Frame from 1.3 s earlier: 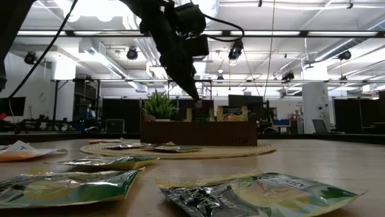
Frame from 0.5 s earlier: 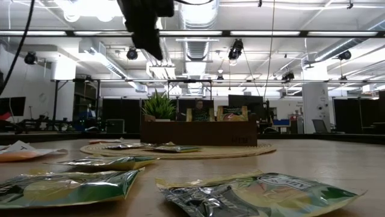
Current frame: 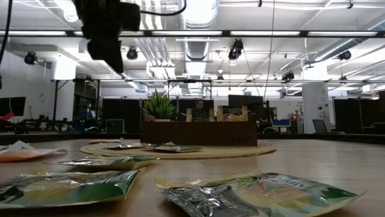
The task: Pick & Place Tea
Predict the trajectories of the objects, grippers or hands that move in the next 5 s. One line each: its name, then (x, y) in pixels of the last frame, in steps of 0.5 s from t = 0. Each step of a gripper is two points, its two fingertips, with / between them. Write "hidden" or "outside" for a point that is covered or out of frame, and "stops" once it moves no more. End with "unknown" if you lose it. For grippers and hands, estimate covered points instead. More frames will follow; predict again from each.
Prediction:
green and yellow tea packet: (129, 146) (129, 146) (129, 146) (129, 146) (129, 146) (129, 146) (129, 146) (129, 146) (128, 145) (128, 145) (137, 143)
green and yellow tea packet: (172, 148) (172, 148) (172, 148) (172, 148) (172, 148) (172, 148) (172, 148) (171, 148) (168, 148) (167, 148) (180, 148)
robot's left gripper: (121, 71)/(121, 66) (105, 101)/(109, 98) (115, 95)/(120, 91) (125, 89)/(133, 80) (114, 106)/(128, 94) (99, 125)/(114, 120) (100, 138)/(115, 136) (106, 148)/(122, 147) (106, 146)/(121, 146) (105, 146)/(119, 146) (114, 147)/(115, 147)

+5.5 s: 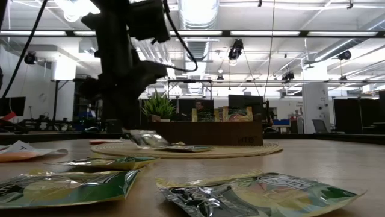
green and yellow tea packet: (146, 139) (151, 137) (161, 135) (169, 133) (174, 130) (181, 126) (177, 134) (175, 147) stops
green and yellow tea packet: (184, 148) (184, 148) (185, 148) (193, 149) (197, 149) (203, 149) stops
robot's left gripper: (129, 127)/(129, 127) (134, 123)/(134, 123) (144, 119)/(144, 119) (152, 115)/(152, 115) (160, 109)/(160, 109) (171, 102)/(171, 102) (168, 105)/(174, 99) (148, 124)/(155, 118) (149, 121)/(156, 114) (170, 101)/(177, 93) (163, 127)/(169, 123)

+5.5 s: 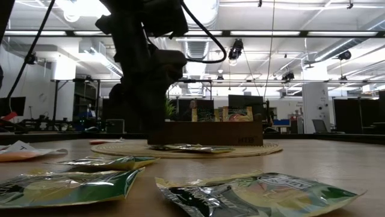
green and yellow tea packet: (175, 147) (175, 147) (175, 147) (175, 147) (177, 146) (176, 137) (174, 123) (175, 82) (178, 34) (180, 17) (182, 7)
robot's left gripper: (154, 130)/(160, 127) (159, 128)/(165, 125) (152, 127)/(163, 117) (161, 121)/(171, 117) (149, 145)/(158, 146) (146, 152)/(148, 153) (147, 135)/(147, 135) (160, 78)/(160, 78) (164, 39)/(164, 39) (169, 27)/(169, 27) (175, 15)/(175, 15)
robot's right gripper: outside outside outside outside outside outside outside outside outside outside outside/(214, 2)

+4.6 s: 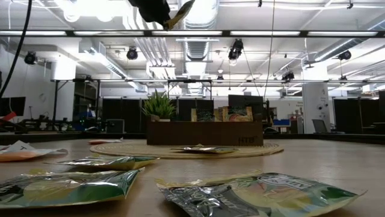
green and yellow tea packet: (180, 14) (182, 5) (182, 2) (182, 1) hidden hidden hidden hidden hidden hidden hidden
robot's left gripper: (170, 26)/(170, 26) (176, 14)/(176, 14) (179, 7)/(179, 7) (180, 6)/(180, 6) (178, 7)/(177, 6) (162, 10)/outside outside outside outside outside outside
robot's right gripper: outside outside/(212, 4) outside/(206, 2) outside outside outside outside outside outside outside outside

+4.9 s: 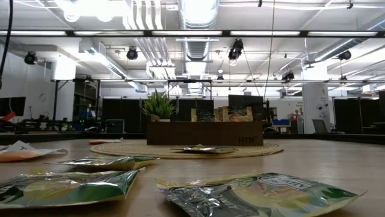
green and yellow tea packet: hidden hidden hidden hidden hidden hidden (208, 8) (208, 39) (205, 59) (203, 80) (200, 98)
robot's left gripper: outside outside outside outside outside outside (200, 8)/(200, 8) (198, 42)/(198, 42) (196, 71)/(196, 71) (195, 83)/(195, 83) (192, 91)/(192, 91)

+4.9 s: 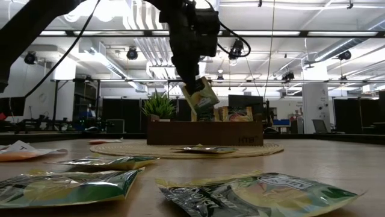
green and yellow tea packet: (200, 96) (200, 104) (200, 113) (201, 118) (201, 121) (202, 123) stops
robot's left gripper: (192, 89)/(192, 89) (189, 100)/(189, 100) (190, 103)/(190, 103) (192, 103)/(191, 102) (187, 103)/(186, 102) (179, 112)/(179, 112) (188, 110)/(188, 110) (186, 84)/(186, 84) (179, 42)/(179, 42) (153, 15)/(153, 15) (139, 16)/outside

